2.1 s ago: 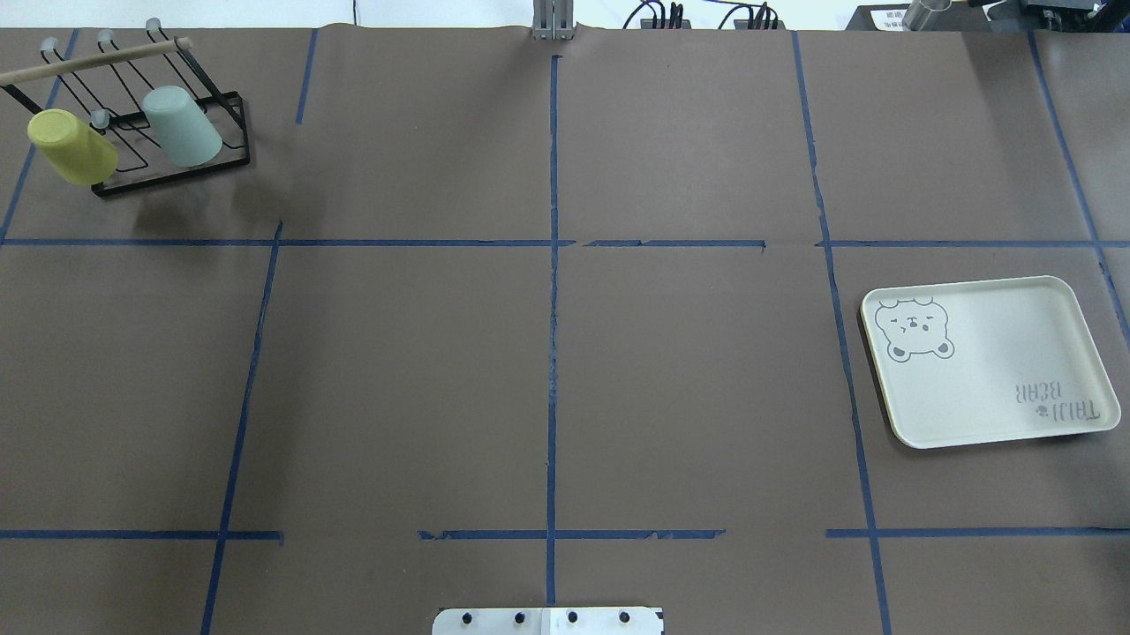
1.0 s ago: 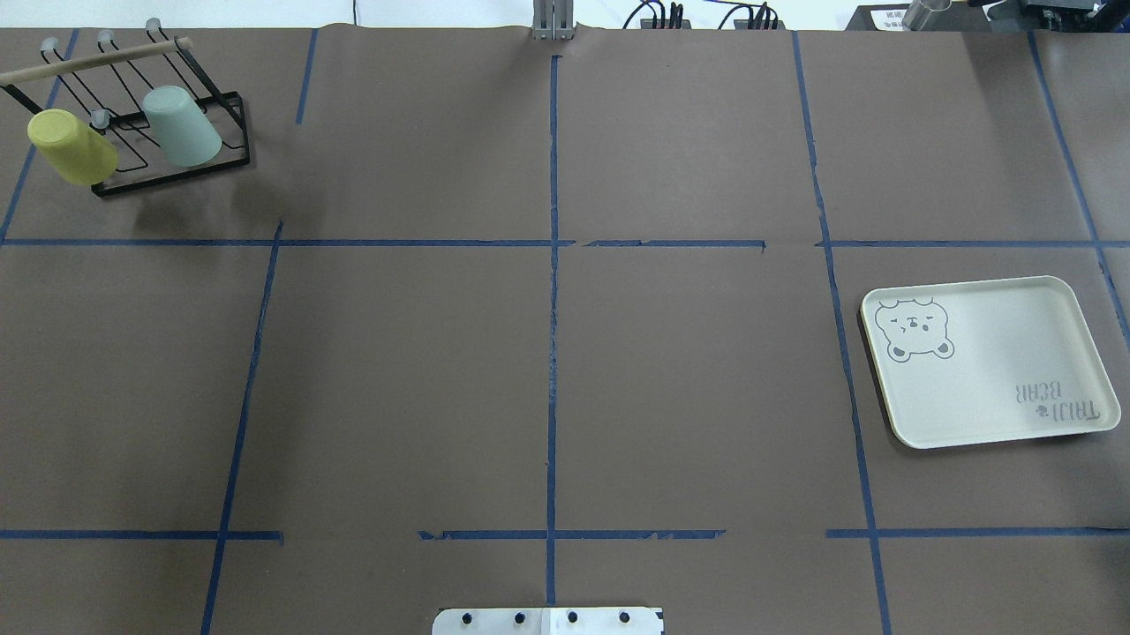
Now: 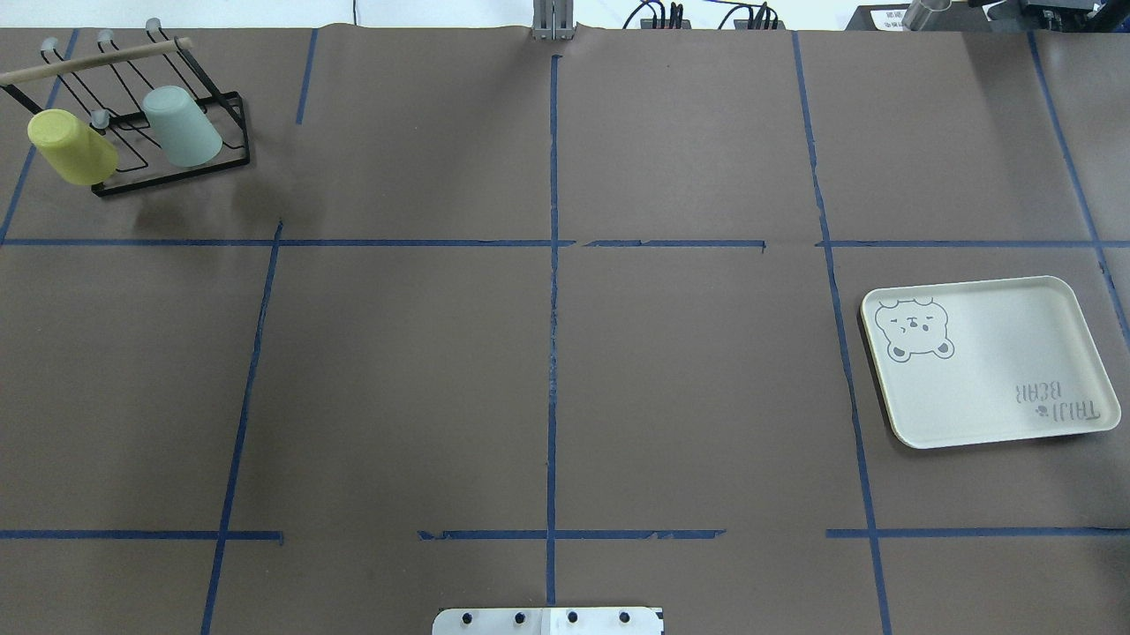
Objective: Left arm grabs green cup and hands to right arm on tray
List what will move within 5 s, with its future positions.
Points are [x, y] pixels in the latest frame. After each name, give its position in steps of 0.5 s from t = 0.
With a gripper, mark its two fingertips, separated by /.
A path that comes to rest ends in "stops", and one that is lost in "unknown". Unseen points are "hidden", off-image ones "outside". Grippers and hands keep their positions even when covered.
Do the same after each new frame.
robot's left gripper: outside [3, 123]/[80, 121] [78, 105]/[155, 104] [121, 88]/[193, 88] [131, 93]/[201, 93] [132, 100]/[201, 101] [152, 118]/[220, 120] [154, 122]/[221, 124] [154, 118]/[222, 122] stops

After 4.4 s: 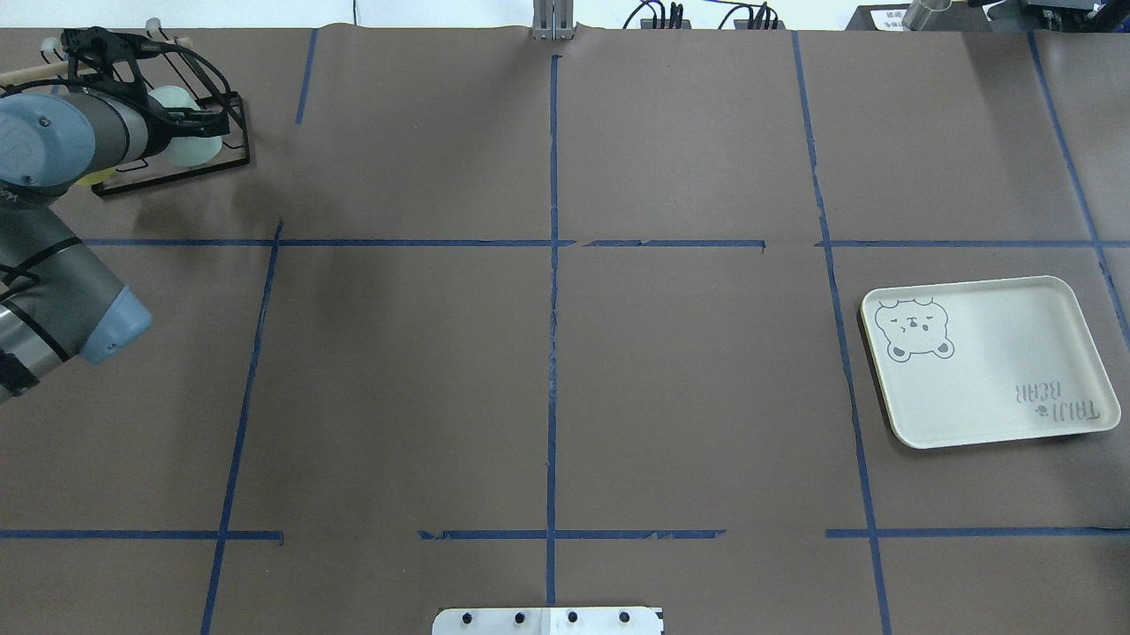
pale green cup: [182, 125] [179, 123] [177, 121] [164, 101] [139, 76] [136, 73] [226, 105] [323, 151] [418, 201] [493, 247] [516, 262]
robot's left gripper: [151, 115]/[219, 120] [147, 114]/[215, 119] [150, 106]/[202, 109] [138, 81]/[188, 85] [100, 52]/[151, 54] [89, 43]/[136, 32] [201, 95]/[233, 67] [311, 149]/[331, 107] [408, 208]/[420, 162] [484, 257]/[495, 211] [504, 267]/[515, 221]
robot's right gripper: outside outside outside outside outside outside [1093, 275]/outside [954, 228]/[992, 245] [840, 243]/[853, 271] [729, 298]/[726, 328] [628, 287]/[627, 323]

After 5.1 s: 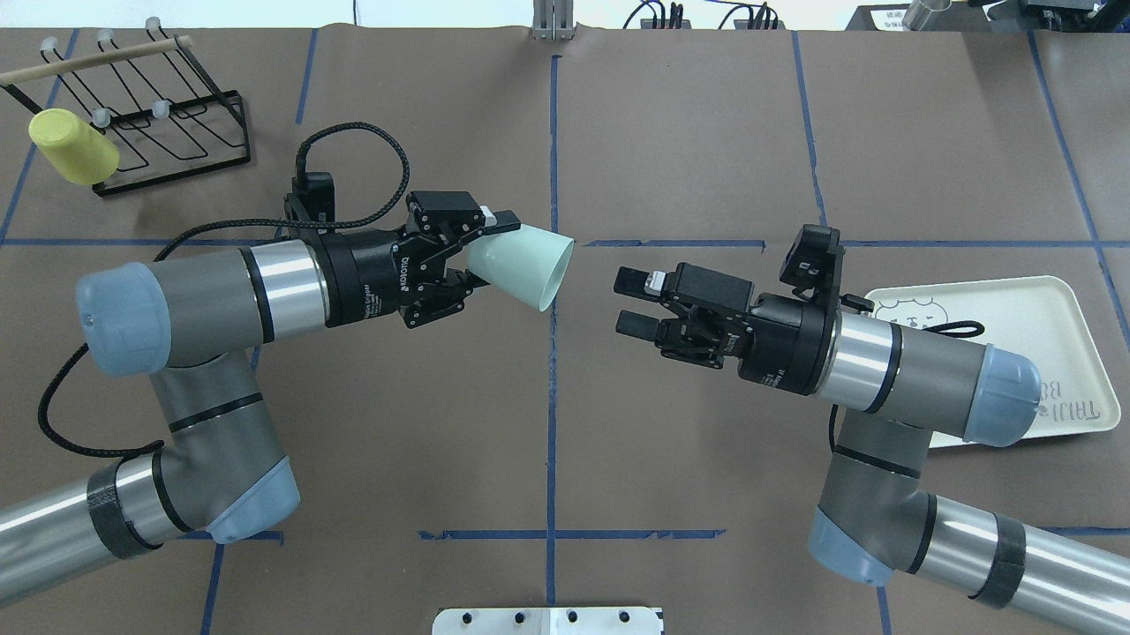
pale green cup: [521, 265] [529, 272] [537, 279] [545, 287] stops
robot's left gripper: [505, 268]/[517, 222] [509, 271]/[521, 225] [514, 280]/[527, 234] [528, 290]/[541, 244] [535, 294]/[549, 248] [535, 295]/[548, 249] [533, 297]/[549, 241] [526, 288]/[544, 221] [533, 298]/[551, 230] stops
robot's right gripper: [615, 282]/[615, 321] [575, 254]/[578, 301] [568, 238]/[571, 287] [559, 231]/[564, 281] [553, 234]/[558, 274] [548, 244]/[551, 265] [550, 261]/[551, 263] [550, 267]/[551, 269] [545, 271]/[545, 273] [546, 270]/[547, 272] [549, 262]/[551, 278]

